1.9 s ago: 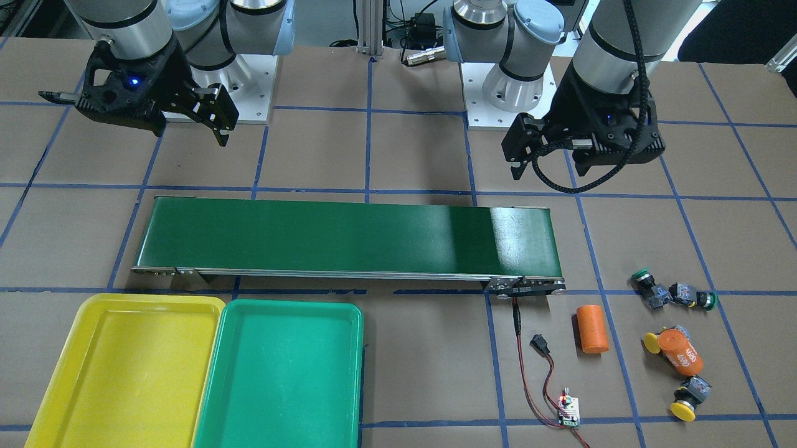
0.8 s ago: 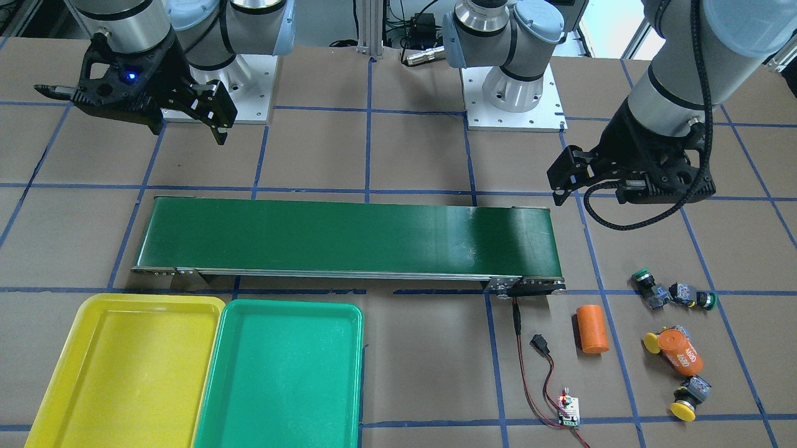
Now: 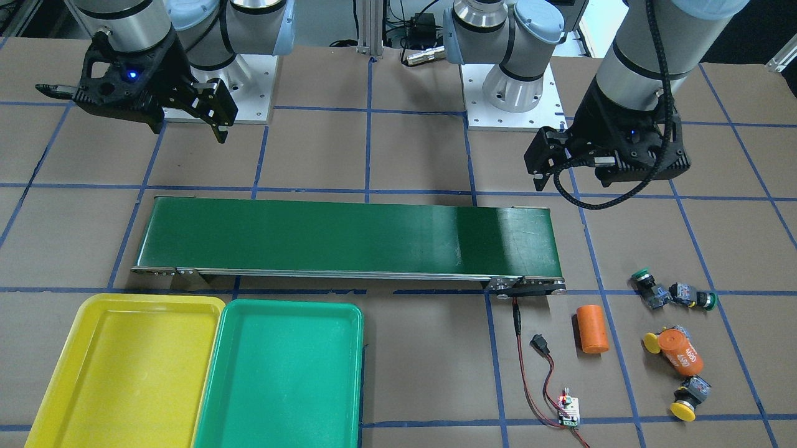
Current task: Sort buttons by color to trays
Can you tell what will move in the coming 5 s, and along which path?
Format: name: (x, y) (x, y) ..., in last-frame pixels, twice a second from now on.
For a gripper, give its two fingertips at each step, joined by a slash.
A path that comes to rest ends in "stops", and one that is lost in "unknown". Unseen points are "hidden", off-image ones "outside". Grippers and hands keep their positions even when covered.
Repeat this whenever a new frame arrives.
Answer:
plain orange cylinder: (592, 329) (592, 329) (592, 329) (592, 329) (592, 329) (591, 328) (589, 327) (581, 318) (551, 284) (521, 250) (508, 243)
robot's left gripper: (599, 183)/(539, 186) (599, 183)/(539, 186) (601, 181)/(541, 184) (627, 251)/(570, 251) (634, 337)/(583, 333) (619, 347)/(573, 342) (593, 337)/(567, 335) (606, 334)/(581, 331) (562, 291)/(540, 273) (521, 259)/(508, 237) (503, 255)/(493, 234)

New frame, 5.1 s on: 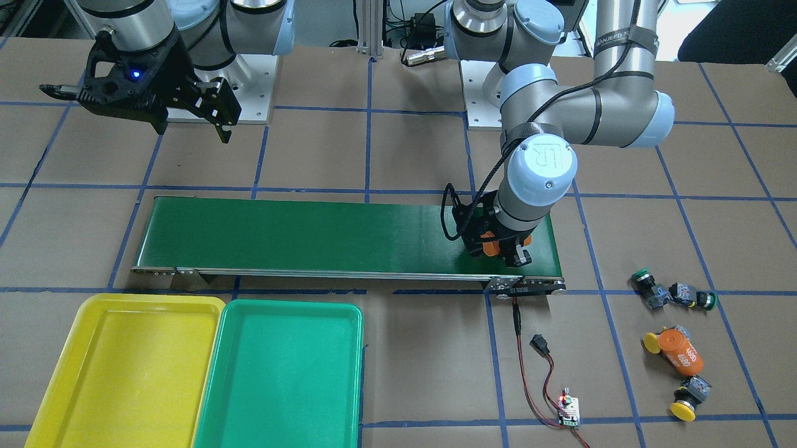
plain orange cylinder: (506, 243) (487, 236) (468, 229) (457, 228) (448, 228) (440, 229) (431, 229) (422, 229) (413, 229) (403, 229) (395, 229)
orange cylinder marked 4680: (680, 351) (680, 351) (680, 351) (680, 351) (680, 351) (680, 351) (680, 350) (673, 340) (645, 301) (604, 263) (550, 237)
robot's left gripper: (495, 255)/(486, 233) (485, 255)/(472, 226) (536, 261)/(508, 230) (663, 295)/(613, 280) (697, 328)/(657, 346) (698, 347)/(665, 374) (697, 344)/(668, 371) (682, 349)/(662, 366) (666, 325)/(651, 340) (595, 249)/(582, 271) (528, 224)/(519, 247)

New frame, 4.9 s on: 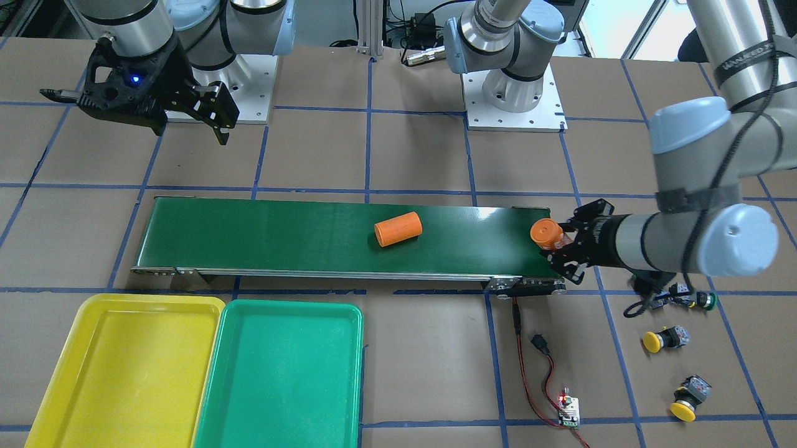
plain orange cylinder: (397, 229) (387, 230) (377, 232) (371, 235) (361, 233) (351, 232) (340, 231) (330, 231) (320, 231) (311, 230) (301, 230)
orange cylinder marked 4680: (554, 236) (536, 238) (519, 239) (507, 239) (497, 238) (488, 237) (477, 236) (468, 236) (459, 236) (450, 236) (440, 236)
green push button: (649, 287) (649, 287) (649, 287) (649, 287) (649, 287) (649, 287) (649, 287) (632, 282) (611, 275) (586, 267) (554, 260)
robot's left gripper: (539, 226)/(529, 248) (526, 226)/(519, 249) (531, 230)/(521, 259) (568, 229)/(543, 267) (665, 248)/(631, 271) (674, 282)/(638, 294) (663, 290)/(629, 299) (651, 291)/(638, 294) (636, 282)/(623, 284) (579, 265)/(564, 267) (530, 255)/(515, 255)

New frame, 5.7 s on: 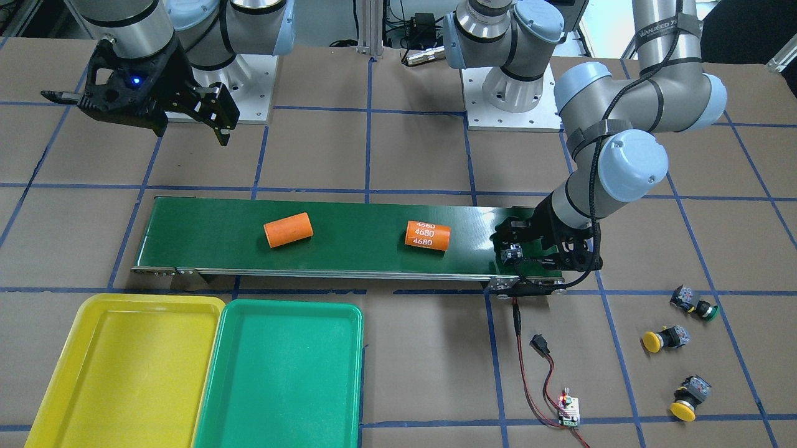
plain orange cylinder: (288, 229) (278, 229) (268, 229) (259, 229) (249, 228) (239, 228) (231, 228) (222, 228) (213, 228) (204, 229) (195, 230)
orange cylinder marked 4680: (427, 235) (417, 235) (408, 235) (398, 235) (389, 234) (380, 234) (372, 234) (363, 234) (354, 233) (346, 233) (336, 233)
green push button: (511, 249) (500, 247) (489, 245) (479, 244) (471, 243) (462, 243) (454, 243) (445, 243) (436, 242) (428, 242) (419, 241)
green push button: (695, 304) (695, 304) (695, 304) (695, 304) (695, 304) (695, 304) (695, 304) (693, 301) (685, 290) (678, 280) (620, 262)
robot's left gripper: (537, 246)/(504, 245) (621, 263)/(577, 270) (688, 273)/(649, 286) (726, 289)/(692, 307) (736, 287)/(706, 307) (733, 285)/(704, 307) (724, 284)/(697, 308) (705, 290)/(681, 314) (696, 300)/(682, 313) (684, 284)/(671, 291) (590, 250)/(572, 249)

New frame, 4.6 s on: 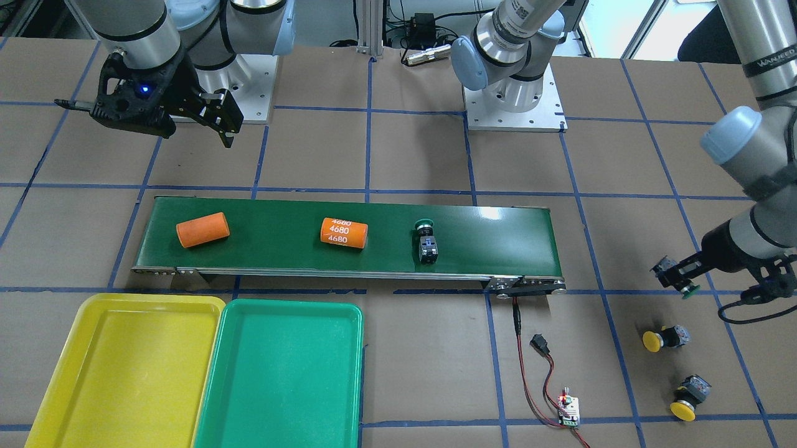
plain orange cylinder: (202, 229) (193, 230) (185, 231) (176, 231) (167, 231) (159, 231) (152, 231) (139, 235) (111, 255) (92, 268) (91, 264)
orange cylinder marked 4680: (344, 233) (335, 233) (325, 233) (317, 232) (309, 232) (302, 231) (294, 231) (287, 231) (278, 231) (268, 230) (256, 230)
green push button: (426, 241) (417, 241) (409, 241) (401, 241) (392, 240) (385, 240) (378, 240) (370, 240) (362, 239) (352, 239) (340, 239)
green push button: (676, 277) (606, 257) (535, 237) (517, 236) (509, 239) (502, 240) (495, 239) (488, 239) (480, 239) (471, 239) (460, 238)
yellow push button: (665, 339) (665, 339) (665, 339) (665, 339) (665, 339) (665, 339) (665, 339) (665, 338) (663, 337) (647, 323) (605, 284)
robot's left gripper: (672, 277)/(658, 283) (569, 243)/(550, 240) (528, 232)/(510, 227) (532, 242)/(504, 236) (577, 253)/(530, 241) (674, 304)/(627, 277) (719, 336)/(674, 306) (698, 345)/(657, 316) (682, 352)/(646, 325) (668, 339)/(650, 327) (633, 294)/(614, 289)
robot's right gripper: (227, 144)/(171, 134) (228, 144)/(171, 134) (228, 144)/(172, 134) (228, 144)/(172, 134) (228, 144)/(172, 134) (228, 144)/(172, 134) (228, 144)/(172, 134) (228, 145)/(172, 135) (230, 145)/(174, 135) (232, 153)/(177, 143) (234, 168)/(179, 159)

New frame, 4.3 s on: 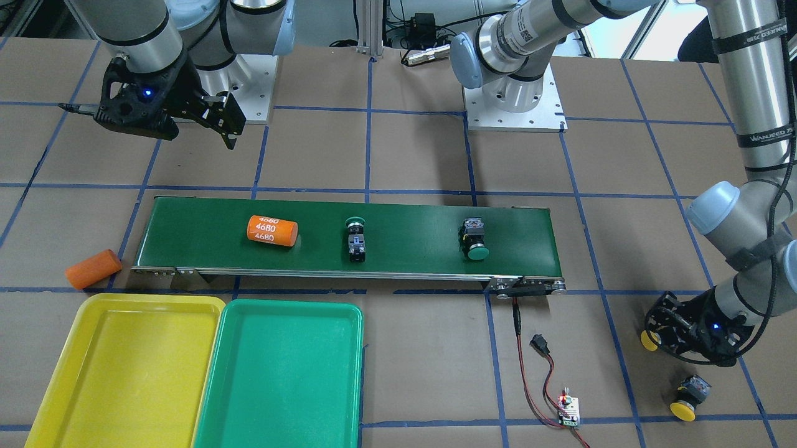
orange cylinder marked 4680: (271, 230) (260, 230) (248, 230) (240, 230) (231, 230) (222, 229) (212, 228) (202, 228) (190, 228) (182, 228) hidden
green push button: (356, 239) (344, 239) (332, 239) (323, 238) (315, 238) (308, 238) (298, 239) (288, 240) (281, 253) (277, 285) (265, 320)
green push button: (474, 239) (463, 238) (452, 238) (443, 238) (435, 238) (428, 238) (419, 238) (409, 238) (398, 237) (389, 236) (381, 236)
yellow push button: (661, 336) (619, 297) (577, 261) (533, 244) (508, 235) (503, 235) (494, 235) (485, 234) (474, 234) (465, 234) (457, 234)
yellow push button: (689, 398) (689, 398) (689, 398) (689, 398) (689, 398) (689, 398) (689, 398) (689, 398) (688, 398) (683, 394) (635, 347)
robot's left gripper: (669, 347)/(650, 333) (655, 310)/(636, 302) (585, 258)/(566, 258) (525, 234)/(507, 237) (529, 233)/(501, 240) (599, 259)/(554, 266) (701, 334)/(647, 325) (729, 385)/(680, 360) (716, 404)/(670, 376) (694, 395)/(669, 380) (657, 345)/(638, 339)
robot's right gripper: (231, 147)/(175, 138) (233, 160)/(178, 151) (244, 190)/(190, 182) (267, 211)/(215, 204) (296, 230)/(246, 226) (310, 233)/(262, 231) (313, 234)/(268, 233) (295, 238)/(278, 237) (291, 241)/(274, 240) (290, 285)/(272, 284) (285, 342)/(266, 341)

